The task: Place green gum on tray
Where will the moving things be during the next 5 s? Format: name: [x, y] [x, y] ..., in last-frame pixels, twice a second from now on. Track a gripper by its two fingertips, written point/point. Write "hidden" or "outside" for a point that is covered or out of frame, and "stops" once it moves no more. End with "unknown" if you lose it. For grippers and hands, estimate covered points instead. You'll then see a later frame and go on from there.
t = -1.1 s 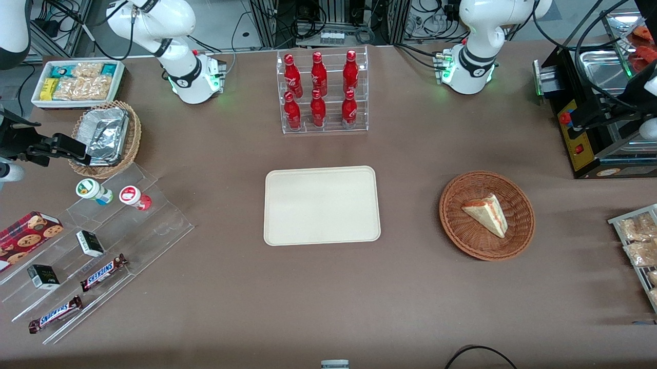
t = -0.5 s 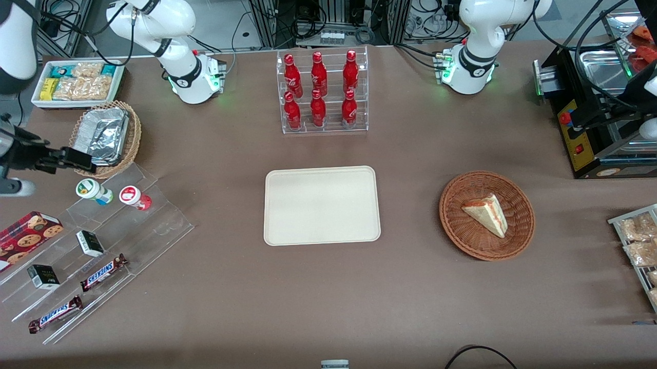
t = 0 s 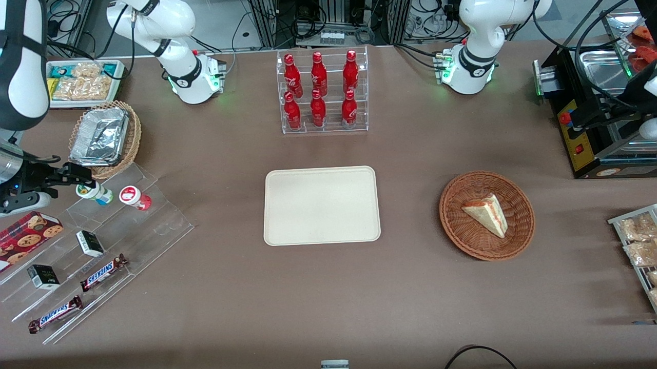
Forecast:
green gum bottle with white lid: [93, 191] [93, 191] [93, 191] [93, 191] [93, 191] [93, 191] [93, 192] [98, 191] [131, 186] hidden hidden
gripper: [59, 194]/[93, 185] [58, 198]/[90, 181] [66, 198]/[96, 180] [69, 199]/[99, 181] [71, 201]/[100, 183] [74, 201]/[102, 183] [81, 199]/[99, 188] [77, 199]/[95, 186] [108, 192]/[128, 179] [182, 185]/[202, 175] [260, 191]/[280, 187]

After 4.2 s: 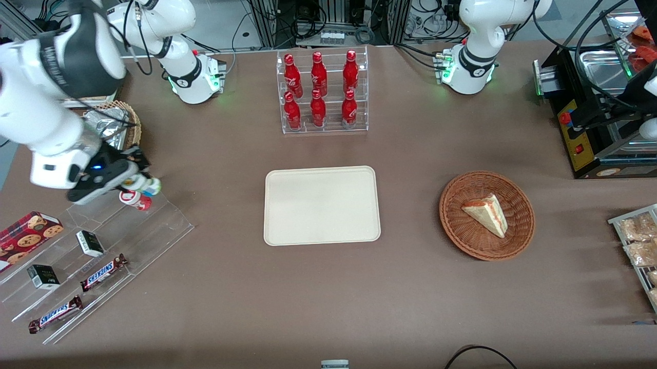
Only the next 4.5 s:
green gum bottle with white lid: [143, 183] hidden hidden hidden hidden hidden [318, 196] stops
gripper: [128, 189]/[148, 177] [215, 185]/[235, 177] [280, 193]/[299, 190] [306, 196]/[323, 195] [308, 198]/[325, 197] [304, 201]/[331, 199] [279, 197]/[310, 196] [209, 176]/[244, 176] [127, 161]/[163, 161] [80, 162]/[115, 164]

